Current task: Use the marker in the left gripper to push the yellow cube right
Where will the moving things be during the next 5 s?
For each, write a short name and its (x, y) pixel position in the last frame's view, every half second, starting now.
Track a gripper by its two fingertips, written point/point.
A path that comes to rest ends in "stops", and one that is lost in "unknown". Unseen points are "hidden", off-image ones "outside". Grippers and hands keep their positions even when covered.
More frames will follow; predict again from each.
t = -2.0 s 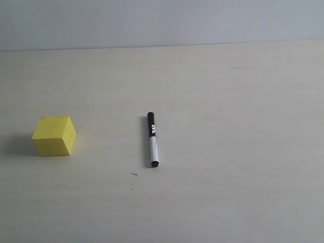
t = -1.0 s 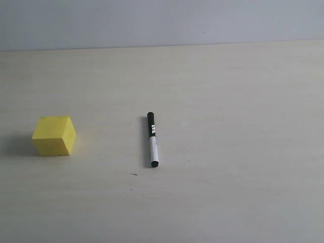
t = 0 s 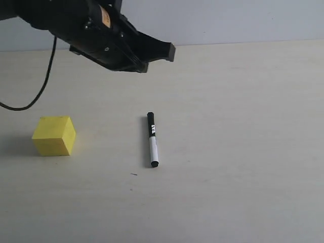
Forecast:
black and white marker: (153, 139) (153, 139) (153, 139) (153, 139) (153, 139) (153, 139) (153, 139) (155, 135) (159, 122) (63, 36) (10, 67)
robot's left gripper: (144, 69)/(144, 69) (136, 106)/(166, 115) (124, 130)/(158, 133) (135, 140)/(169, 140) (139, 144)/(168, 145) (139, 150)/(168, 151) (141, 149)/(169, 150) (147, 151)/(160, 151) (149, 126)/(157, 130) (40, 38)/(43, 47) outside

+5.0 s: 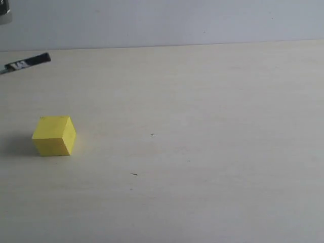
black and white marker: (10, 67) (2, 103) (1, 122) (2, 129) (22, 128) (13, 128) (12, 128) (20, 131) (34, 144) (30, 145) (52, 140)
yellow cube: (54, 136) (54, 136) (54, 136) (54, 136) (69, 137) (75, 137) (75, 137) (75, 137) (87, 139) (90, 140) (110, 139)
robot's left gripper: outside outside outside outside (7, 122)/(2, 130) (1, 123)/outside outside (9, 125)/(4, 133) (14, 143)/(10, 151) (15, 147)/(11, 155) (43, 139)/(39, 148)

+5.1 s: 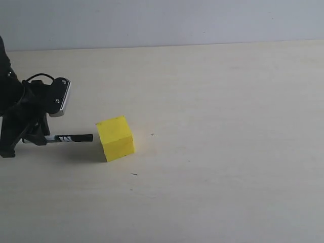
black and white marker: (58, 139) (55, 138) (70, 132) (82, 130) (82, 128) (80, 129) (91, 127) (102, 125) (109, 130) (139, 129) (143, 129)
yellow cube: (115, 139) (123, 137) (133, 135) (145, 134) (156, 133) (156, 133) (156, 133) (156, 133) (163, 133) (191, 133) (196, 130)
robot's left gripper: (45, 137)/(42, 145) (58, 138)/(55, 146) (52, 128)/(49, 136) (90, 125)/(88, 133) (63, 125)/(60, 134) (65, 125)/(63, 133) (80, 131)/(77, 139) (91, 122)/(87, 130) (97, 128)/(93, 135) (118, 128)/(116, 135) (124, 143)/(123, 151)

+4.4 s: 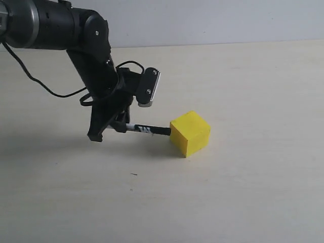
black and white marker: (138, 129) (142, 129) (146, 130) (143, 126) (138, 121) (151, 123) (155, 116) (156, 110) (157, 118) (162, 121) (167, 119)
yellow cube: (190, 134) (195, 131) (201, 128) (204, 127) (206, 127) (214, 127) (225, 126) (225, 126) (225, 126) (225, 126) (231, 127)
robot's left gripper: (125, 124)/(122, 132) (122, 139)/(121, 146) (138, 128)/(137, 136) (135, 122)/(134, 130) (127, 118)/(127, 125) (159, 122)/(158, 130) (137, 117)/(136, 125) (143, 110)/(142, 117) (145, 114)/(143, 121) (149, 118)/(147, 125) (177, 118)/(175, 125)

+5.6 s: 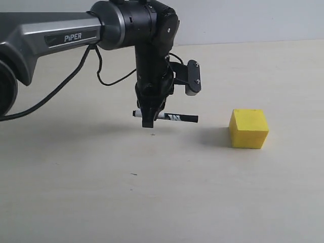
black and white marker: (166, 116) (204, 124) (209, 124) (219, 130) (218, 115) (202, 104) (184, 114) (199, 119) (226, 122) (215, 116) (148, 100)
yellow cube: (248, 129) (264, 130) (269, 130) (273, 131) (276, 131) (276, 131) (276, 131) (277, 131) (278, 131) (287, 131) (288, 131)
robot's left gripper: (153, 113)/(152, 120) (202, 121)/(201, 129) (190, 116)/(190, 123) (210, 126)/(210, 135) (198, 119)/(199, 128) (152, 94)/(160, 100) (155, 113)/(157, 121) (186, 119)/(187, 127) (211, 118)/(211, 127) (202, 115)/(204, 123) (134, 112)/(142, 116)

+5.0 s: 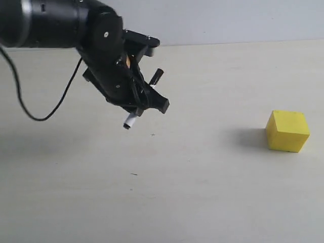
black and white marker: (143, 99) (146, 127) (150, 136) stops
robot's left gripper: (135, 112)/(143, 116) (142, 144)/(151, 143) (149, 149)/(158, 148) (146, 148)/(155, 147) (144, 146)/(161, 144) (142, 141)/(159, 138) (142, 99)/(143, 99) (114, 106)/(115, 106) outside outside outside

